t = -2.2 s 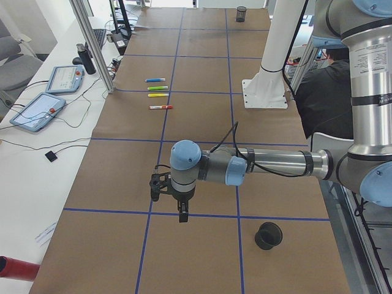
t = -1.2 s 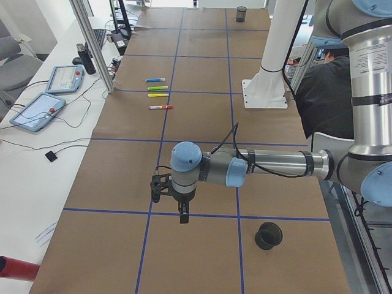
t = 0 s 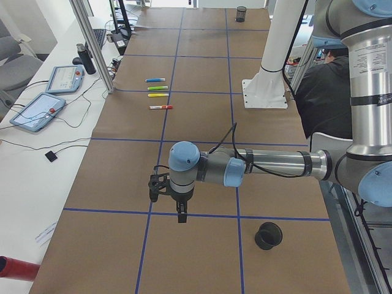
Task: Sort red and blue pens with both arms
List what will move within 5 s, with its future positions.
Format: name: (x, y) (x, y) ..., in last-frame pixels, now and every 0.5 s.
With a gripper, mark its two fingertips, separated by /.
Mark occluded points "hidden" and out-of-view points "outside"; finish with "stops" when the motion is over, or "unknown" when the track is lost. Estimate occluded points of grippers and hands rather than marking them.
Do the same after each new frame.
red and white marker: (160, 107) (160, 107) (160, 107) (160, 107) (160, 107) (160, 107) (160, 107) (160, 106) (157, 106) (153, 105) (151, 108)
robot's left gripper: (180, 218)/(179, 196) (162, 189)/(165, 169) (154, 146)/(157, 131) (163, 120)/(164, 108) (166, 111)/(167, 100) (169, 110)/(170, 100) (169, 111)/(170, 103) (169, 109)/(170, 106) (165, 106)/(165, 104) (162, 105)/(162, 103) (162, 113)/(162, 110)
robot's right gripper: (189, 6)/(191, 1) (187, 10)/(187, 5) (180, 20)/(181, 14) (177, 26)/(177, 21) (176, 32)/(176, 26) (175, 37)/(175, 31) (175, 37)/(175, 31) (175, 37)/(175, 31) (174, 37)/(175, 32) (168, 45)/(169, 39) (163, 63)/(163, 56)

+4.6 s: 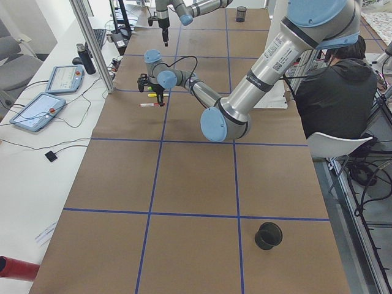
red and white marker: (152, 105) (150, 110) (149, 114) (148, 119) (147, 123) (147, 128) (146, 136) (146, 142) stops
robot's left gripper: (162, 107)/(162, 105) (161, 114)/(162, 112) (159, 117)/(159, 115) (155, 118)/(156, 116) (160, 121)/(160, 118) (159, 134)/(159, 131) (159, 144)/(159, 141) stops
robot's right gripper: (166, 49)/(167, 43) (164, 66)/(163, 59) (164, 74)/(164, 67) (165, 78)/(165, 71) (165, 79)/(165, 73) (164, 81)/(164, 74) (162, 82)/(162, 76) (162, 82)/(162, 77) stops

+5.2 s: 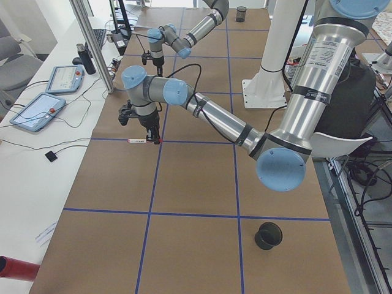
red and white marker: (145, 141) (148, 161) (152, 182) (169, 200) (196, 217) (224, 234) hidden hidden hidden (272, 233) (273, 234)
blue marker: hidden hidden (149, 50) (153, 42) (159, 28) (166, 14) (174, 9) (180, 6) (183, 4) (185, 1) hidden
robot's left gripper: (158, 144)/(158, 141) (156, 151)/(157, 148) (160, 180)/(162, 177) (180, 208)/(180, 204) (209, 225)/(209, 220) (243, 228)/(240, 224) (264, 212)/(260, 209) (277, 207)/(272, 205) (284, 205)/(280, 204) (280, 207)/(276, 206) (282, 210)/(277, 209)
robot's right gripper: (161, 81)/(161, 79) (158, 77)/(158, 75) (156, 62)/(156, 60) (158, 38)/(157, 37) (162, 18)/(161, 16) (172, 12)/(171, 11) (180, 10)/(180, 9) (188, 8)/(188, 7) (191, 4)/(191, 3) (193, 1)/(193, 0) (193, 1)/outside

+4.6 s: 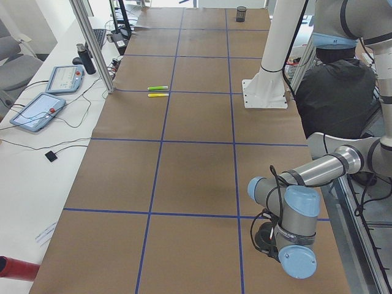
blue marker: (185, 1) hidden hidden hidden hidden hidden hidden hidden hidden (241, 2) (241, 5)
robot's left gripper: (280, 208)/(275, 207) (282, 210)/(278, 209) (283, 211)/(278, 210) (283, 211)/(277, 210) (288, 212)/(267, 209) (271, 217)/(248, 210) (240, 225)/(220, 210) (208, 231)/(194, 208) (188, 226)/(178, 201) (183, 223)/(175, 198) (182, 221)/(174, 196)
robot's right gripper: (193, 1)/(193, 0) (193, 1)/outside outside outside outside outside outside outside outside outside (248, 1)/(249, 0)

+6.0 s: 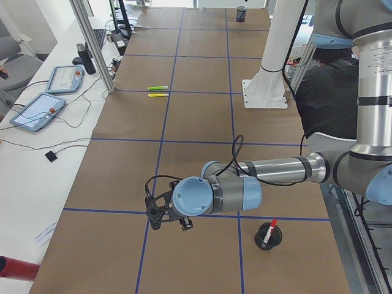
robot's left gripper: (182, 220)/(175, 195) (182, 219)/(175, 194) (181, 222)/(174, 197) (172, 227)/(169, 203) (166, 212)/(165, 190) (168, 211)/(167, 190) (167, 211)/(167, 189) (170, 213)/(170, 191) (170, 211)/(169, 190) stops
robot's right gripper: (248, 3)/(249, 2) (240, 4)/outside (224, 0)/outside outside outside (194, 3)/outside (190, 6)/(193, 2) stops

